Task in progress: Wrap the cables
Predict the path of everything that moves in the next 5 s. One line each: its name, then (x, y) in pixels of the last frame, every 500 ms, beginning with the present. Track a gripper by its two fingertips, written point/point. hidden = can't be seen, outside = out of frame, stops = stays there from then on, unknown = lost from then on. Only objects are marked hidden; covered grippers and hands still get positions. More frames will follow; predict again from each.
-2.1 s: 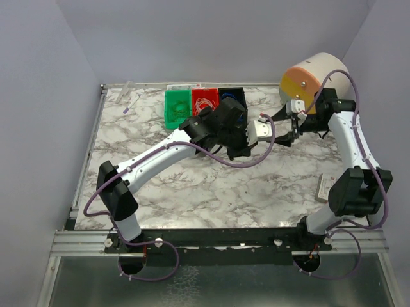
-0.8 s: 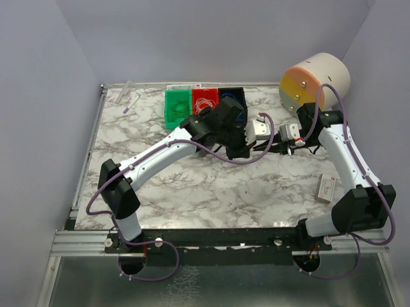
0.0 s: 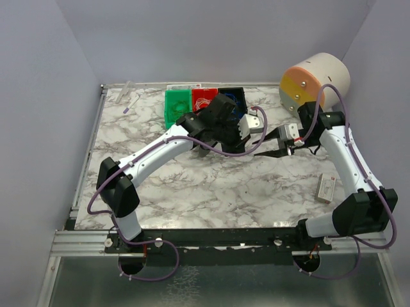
dark grey spool: (206, 136) (206, 136) (206, 136) (206, 136) (206, 136) (206, 136) (206, 136) (207, 135) (210, 135) (212, 134) (214, 133)
robot's left gripper: (245, 154)/(245, 154) (246, 156)/(246, 156) (246, 157)/(246, 157) (246, 157)/(246, 157) (238, 144)/(240, 154) (209, 114)/(222, 135) (196, 122)/(208, 133) (205, 138)/(205, 138) (206, 158)/(206, 158) (205, 156)/(205, 156) (208, 158)/(208, 158)
robot's right gripper: (254, 154)/(252, 144) (252, 149)/(250, 138) (249, 150)/(247, 143) (248, 148)/(248, 148) (248, 147)/(248, 147) (248, 134)/(248, 134) (250, 119)/(250, 119) (248, 118)/(248, 118) (243, 128)/(243, 128) (234, 143)/(234, 143) (232, 146)/(232, 146)

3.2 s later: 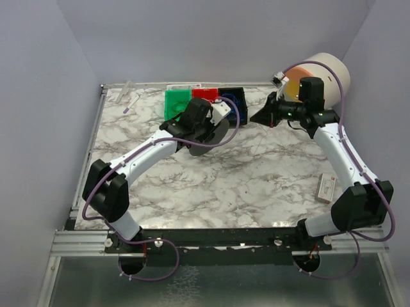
dark grey spool: (206, 136) (209, 135) (211, 134) (213, 134) (216, 133) (218, 132) (220, 131) (222, 131) (225, 130) (227, 129) (229, 129)
robot's left gripper: (201, 126)/(206, 132) (205, 148)/(205, 148) (203, 156)/(203, 156) (206, 157)/(206, 157) (208, 159)/(208, 159) stops
robot's right gripper: (250, 119)/(250, 119) (246, 122)/(246, 122) (236, 139)/(236, 139) (233, 147)/(233, 147) (232, 143)/(232, 143) (232, 146)/(232, 146) (231, 149)/(231, 149) (233, 147)/(233, 147) (237, 144)/(237, 144) (236, 146)/(236, 146) (234, 148)/(234, 148)

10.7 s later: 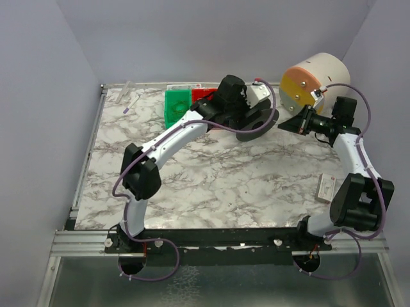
dark grey spool: (256, 121) (252, 123) (249, 125) (246, 127) (242, 129) (239, 131) (235, 133) (232, 136) (229, 138) (225, 140) (222, 142)
robot's left gripper: (236, 99)/(248, 119) (255, 103)/(263, 118) (255, 124)/(255, 124) (233, 136)/(233, 136) (203, 150)/(203, 150) (203, 151)/(203, 151) (205, 156)/(205, 156) (208, 154)/(208, 154) (210, 155)/(210, 155) (210, 157)/(210, 157) (212, 158)/(212, 158)
robot's right gripper: (279, 126)/(279, 126) (292, 124)/(292, 124) (293, 124)/(293, 124) (287, 126)/(287, 126) (256, 138)/(256, 138) (243, 148)/(243, 148) (242, 149)/(242, 149) (243, 151)/(243, 151) (243, 151)/(243, 151) (245, 153)/(245, 153) (245, 158)/(245, 158)

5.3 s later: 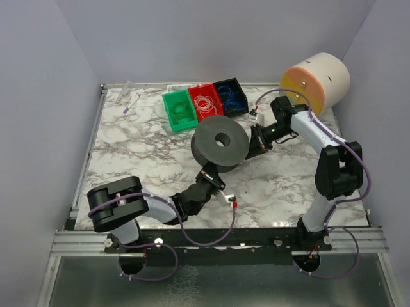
dark grey spool: (220, 143) (220, 145) (220, 147) (220, 149) (221, 151) (221, 153) (221, 154) (221, 156) (222, 158) (222, 160) (222, 162)
robot's left gripper: (213, 159)/(213, 159) (214, 160)/(214, 160) (214, 160)/(214, 160) (213, 159)/(213, 159) (215, 160)/(215, 160) (218, 163)/(218, 163) (221, 167)/(221, 167) (217, 159)/(217, 159) (215, 174)/(215, 174) stops
robot's right gripper: (245, 158)/(245, 158) (244, 159)/(244, 159) (241, 158)/(243, 158) (243, 156)/(248, 155) (248, 152)/(253, 146) (255, 162)/(260, 146) (254, 163)/(256, 142) (251, 156)/(252, 135) (245, 141)/(244, 124) (244, 156)/(240, 141) (234, 151)/(234, 151)

